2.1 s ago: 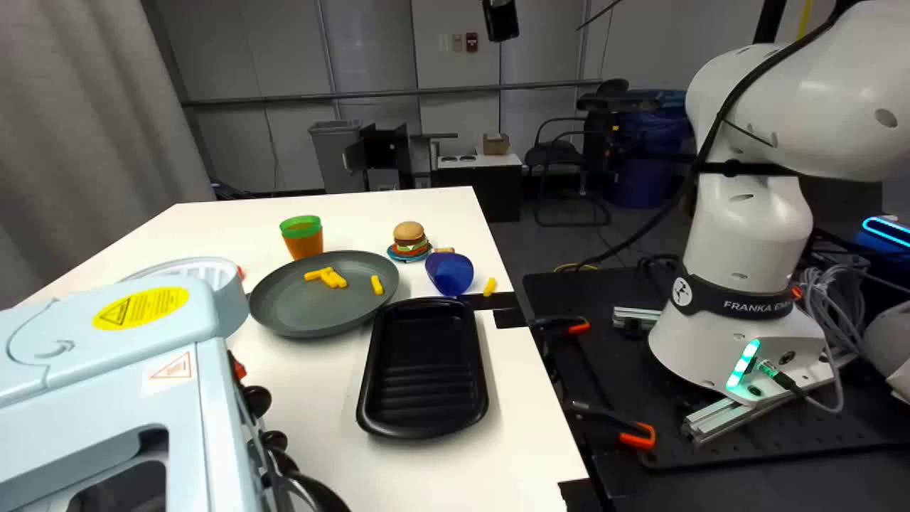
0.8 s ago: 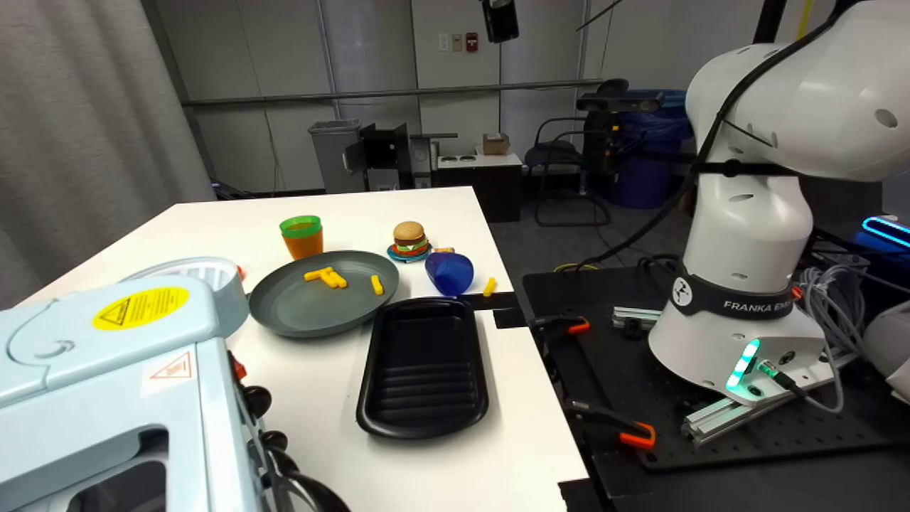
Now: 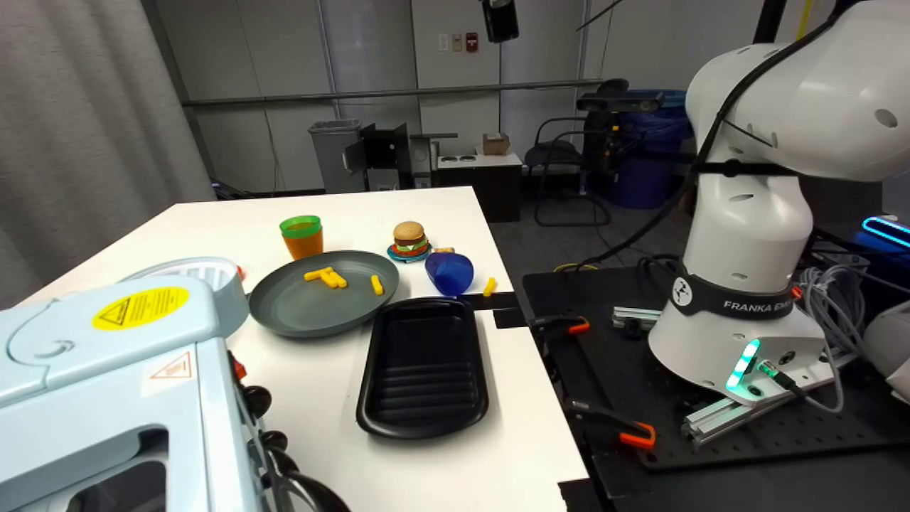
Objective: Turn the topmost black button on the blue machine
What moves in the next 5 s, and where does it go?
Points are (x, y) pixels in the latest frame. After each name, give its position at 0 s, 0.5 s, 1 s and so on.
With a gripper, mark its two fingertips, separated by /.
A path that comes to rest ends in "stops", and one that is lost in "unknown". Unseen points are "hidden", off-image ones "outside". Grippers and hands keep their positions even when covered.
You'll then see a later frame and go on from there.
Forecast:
gripper: (499, 38)/(505, 41) (497, 43)/(503, 47) (494, 52)/(500, 59) (482, 84)/(490, 99) (480, 129)/(485, 139) (480, 164)/(480, 164) (458, 204)/(458, 205) (412, 232)/(413, 232) (385, 241)/(386, 242) (377, 256)/(378, 256) (358, 279)/(358, 280)

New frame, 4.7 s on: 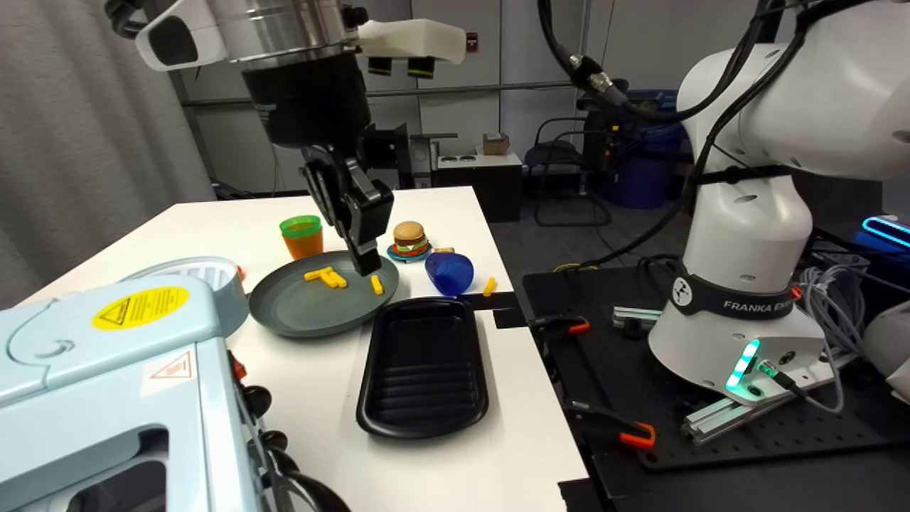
gripper: (368, 267)/(369, 267) (348, 290)/(349, 290) (327, 312)/(328, 312) (306, 329)/(307, 329) (284, 342)/(285, 342) (276, 346)/(277, 346) (273, 354)/(274, 355) (263, 363)/(264, 364) (261, 364)/(261, 365) (255, 375)/(256, 375) (255, 373)/(255, 374)

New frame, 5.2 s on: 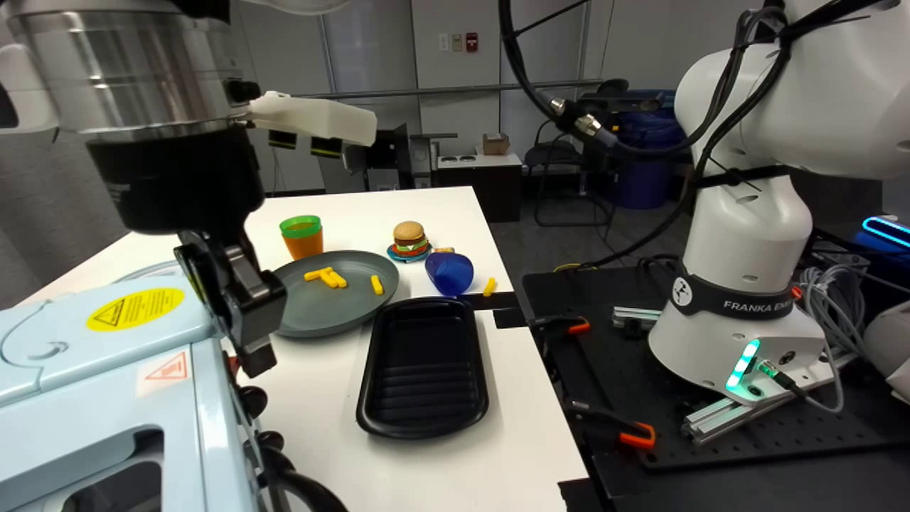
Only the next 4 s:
gripper: (261, 365)/(261, 366) (291, 331)/(292, 331) (320, 277)/(320, 278) (361, 226)/(361, 226) (400, 192)/(407, 206) (419, 164)/(433, 192) (427, 151)/(439, 179) stops

